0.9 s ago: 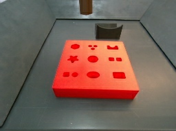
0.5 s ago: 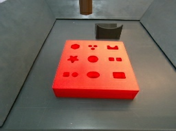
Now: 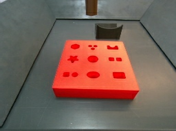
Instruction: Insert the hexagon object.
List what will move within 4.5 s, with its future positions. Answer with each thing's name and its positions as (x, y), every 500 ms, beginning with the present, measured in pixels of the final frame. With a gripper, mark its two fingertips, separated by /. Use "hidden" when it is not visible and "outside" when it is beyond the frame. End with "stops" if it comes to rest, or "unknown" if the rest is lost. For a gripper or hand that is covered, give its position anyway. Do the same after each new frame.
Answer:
brown hexagonal peg: hidden (90, 5) (82, 9) (78, 18) (76, 26) (75, 28) (75, 32) (74, 36) (72, 41) (71, 44)
gripper: outside outside (86, 2)/(73, 3) (83, 14)/(71, 15) (81, 23)/(70, 23) (80, 26)/(69, 25) (80, 30)/(69, 29) (81, 34)/(70, 34) (76, 39)/(66, 39) (76, 44)/(66, 45)

